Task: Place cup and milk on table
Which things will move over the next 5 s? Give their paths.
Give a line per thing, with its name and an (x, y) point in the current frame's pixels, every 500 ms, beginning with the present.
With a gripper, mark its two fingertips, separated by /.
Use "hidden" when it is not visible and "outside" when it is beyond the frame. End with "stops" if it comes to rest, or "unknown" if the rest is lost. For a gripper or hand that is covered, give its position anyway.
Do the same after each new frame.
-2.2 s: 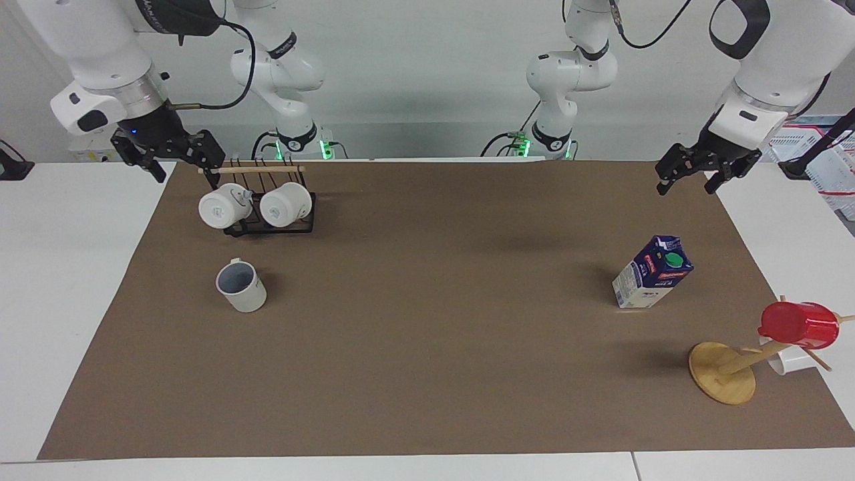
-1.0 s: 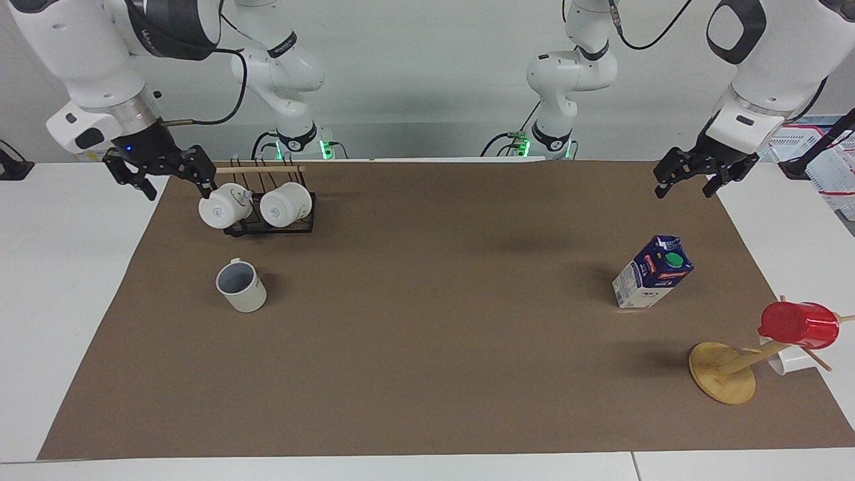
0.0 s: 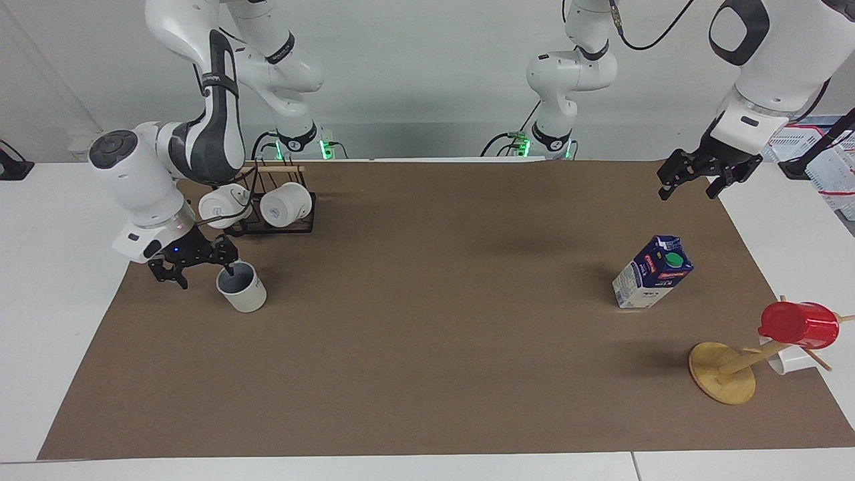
white mug with dark interior: (242, 286) (242, 286) (242, 286) (246, 283) (315, 276) (381, 276) (411, 277) stops
blue and white milk carton: (652, 273) (652, 273) (652, 273) (652, 273) (652, 273) (652, 273) (652, 273) (652, 273) (653, 273) (632, 270) (565, 266)
robot's left gripper: (666, 197)/(710, 195) (661, 198)/(705, 197) (659, 196)/(702, 196) (659, 195)/(702, 194) (659, 195)/(703, 194) (662, 220)/(706, 219) (662, 262)/(702, 259) (650, 271)/(688, 268) (655, 269)/(684, 266) (655, 259)/(674, 258) (562, 255)/(581, 252)
robot's right gripper: (188, 285)/(230, 273) (204, 297)/(244, 284) (216, 299)/(241, 290) (225, 291)/(227, 291) (287, 279)/(289, 279) (382, 277)/(384, 277) (393, 283)/(395, 283) (395, 285)/(396, 284) (396, 285)/(397, 284) (384, 287)/(408, 280) (297, 257)/(343, 254)

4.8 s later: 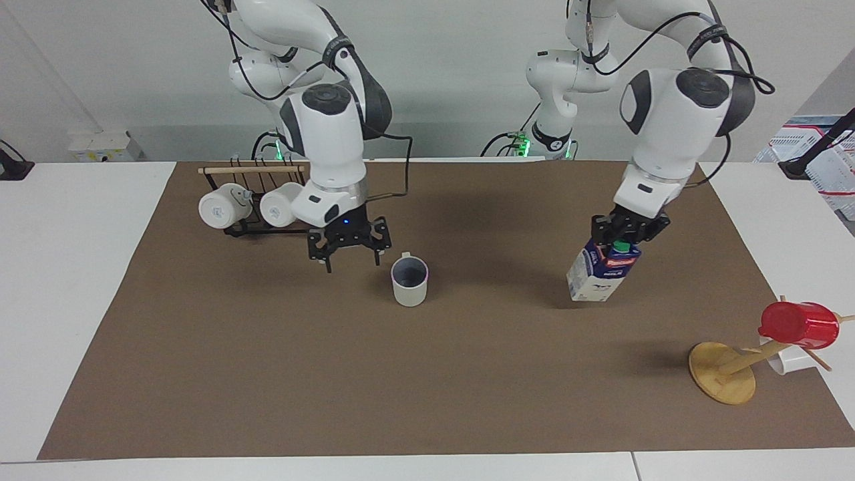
blue and white milk carton: (603, 266) (504, 267) (478, 271) (462, 273) (455, 274) stops
robot's left gripper: (607, 254)/(625, 253) (496, 258)/(514, 255) (464, 262)/(482, 259) (456, 264)/(474, 261) (449, 267)/(467, 264) (438, 265)/(477, 259) (436, 249)/(478, 244) (508, 247)/(552, 241) (593, 243)/(636, 238) (644, 213)/(687, 210) (655, 194)/(700, 192)
robot's right gripper: (335, 271)/(378, 264) (246, 233)/(295, 236) (190, 182)/(238, 191) (171, 168)/(216, 178) (156, 167)/(203, 174) (164, 169)/(211, 175) stops

